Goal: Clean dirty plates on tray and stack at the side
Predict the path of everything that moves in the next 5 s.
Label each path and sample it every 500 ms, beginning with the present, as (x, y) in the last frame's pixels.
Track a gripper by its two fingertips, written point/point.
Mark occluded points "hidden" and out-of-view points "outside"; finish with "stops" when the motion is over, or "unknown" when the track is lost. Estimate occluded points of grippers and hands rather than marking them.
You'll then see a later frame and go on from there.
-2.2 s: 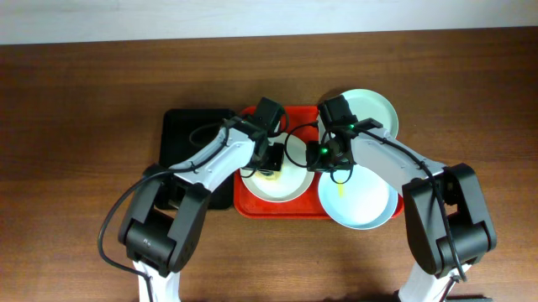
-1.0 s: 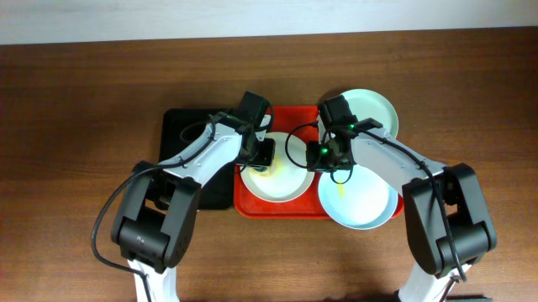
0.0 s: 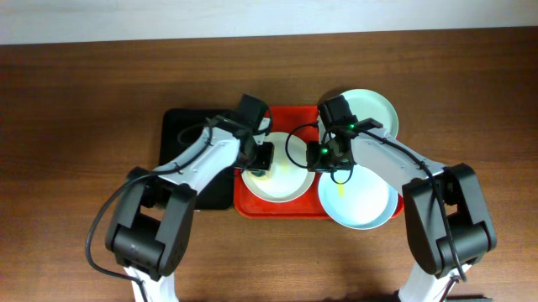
white plate: (278, 167) (280, 167) (281, 168) (281, 168) (280, 168) (280, 168) (280, 168) (278, 167) (280, 163) (281, 149) (256, 134)
green and yellow sponge: (259, 166) (269, 171) (274, 172) (254, 163) (231, 169) (208, 175) (190, 180) stops
left gripper: (265, 159)/(262, 170) (274, 163)/(271, 175) (278, 165)/(275, 177) (260, 159)/(257, 170) (236, 163)/(234, 175) (212, 168)/(210, 181) (189, 165)/(189, 179) (173, 130)/(177, 150) (164, 109)/(170, 133) stops
right gripper: (308, 159)/(314, 164) (309, 159)/(314, 164) (310, 159)/(315, 164) (310, 159)/(315, 164) (310, 159)/(315, 164) (310, 159)/(315, 164) (310, 159)/(315, 164) (309, 159)/(314, 164) (311, 153)/(316, 158) (314, 137)/(319, 141) (289, 126)/(294, 130)

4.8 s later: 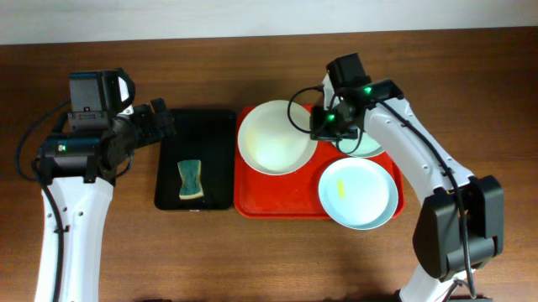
white plate: (277, 138) (224, 129) (215, 105) (203, 83) (190, 76) (195, 71) (196, 70) (204, 94) (257, 102) (361, 108) (437, 126)
right gripper: (312, 126)/(317, 130) (254, 127)/(260, 131) (241, 110)/(247, 116) (226, 95)/(231, 101) (208, 87)/(213, 92) (212, 83)/(217, 89) (213, 82)/(218, 88) (226, 102)/(231, 107) (289, 104)/(295, 108) (399, 117)/(403, 122) (472, 143)/(475, 148)

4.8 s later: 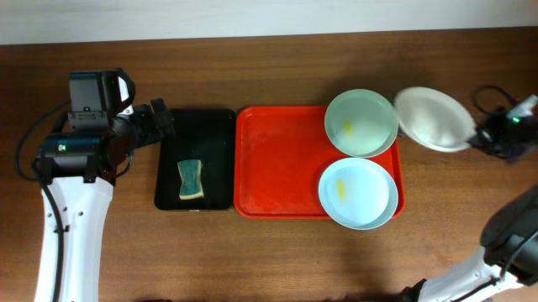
white plate: (435, 119) (441, 136) (441, 143) (435, 138) stops
light blue plate: (358, 193) (358, 193) (358, 193) (358, 193) (358, 193) (357, 193) (351, 192) (343, 189) (322, 180) (302, 171) (289, 166)
right gripper: (472, 138)/(475, 143) (473, 150)/(476, 155) (462, 155)/(470, 166) (434, 156)/(454, 178) (401, 185)/(420, 199) (391, 199)/(409, 210) (380, 195)/(389, 201) (375, 191)/(381, 196) (354, 183)/(360, 188) (332, 175)/(338, 180) (316, 169)/(325, 174)

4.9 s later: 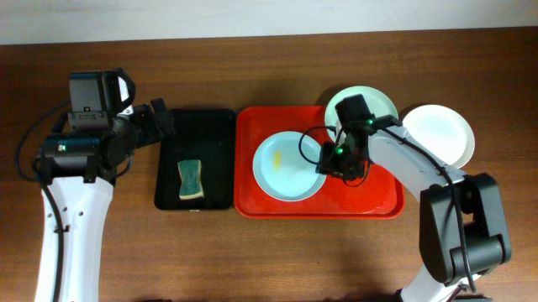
green and yellow sponge: (191, 180) (191, 180) (191, 180) (191, 180) (191, 180) (191, 180) (187, 165) (181, 141) (185, 143) (186, 144) (190, 144)
left gripper: (164, 109)/(170, 133) (172, 113)/(177, 139) (181, 124)/(184, 149) (192, 155)/(192, 176) (192, 162)/(192, 179) (193, 171)/(192, 185) (191, 160)/(189, 174) (189, 141)/(188, 156) (192, 142)/(191, 158) (192, 142)/(191, 158) (196, 140)/(195, 156)

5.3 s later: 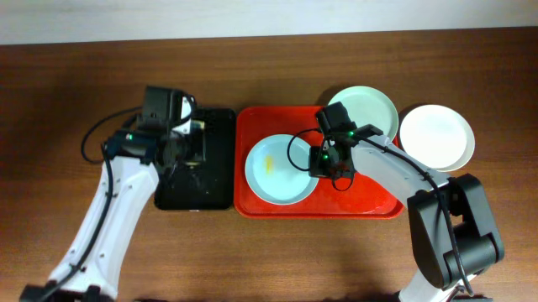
green and yellow sponge: (194, 143) (239, 143) (264, 160) (261, 166) (273, 169) (258, 154) (259, 167) (266, 169) (274, 171) (275, 173) (264, 169)
left gripper: (199, 138)/(198, 154) (242, 134)/(239, 149) (270, 152)/(267, 164) (267, 156)/(265, 167) (277, 160)/(273, 172) (263, 146)/(260, 159) (264, 159)/(261, 171) (271, 161)/(268, 174) (277, 163)/(274, 176) (278, 164)/(275, 177) (269, 160)/(266, 172)

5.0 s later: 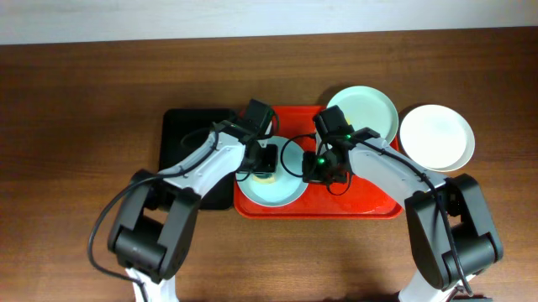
green and yellow sponge: (264, 169) (276, 174) (261, 169) (253, 169) (262, 175) (249, 167) (212, 158) (206, 177) stops
left gripper: (269, 160)/(266, 172) (279, 165)/(276, 178) (265, 160)/(262, 173) (259, 162)/(256, 175) (266, 168)/(263, 181) (253, 159)/(250, 173) (217, 148)/(215, 162) (211, 160)/(208, 175) (177, 117)/(183, 139) (157, 102)/(168, 125) (157, 102)/(168, 125)

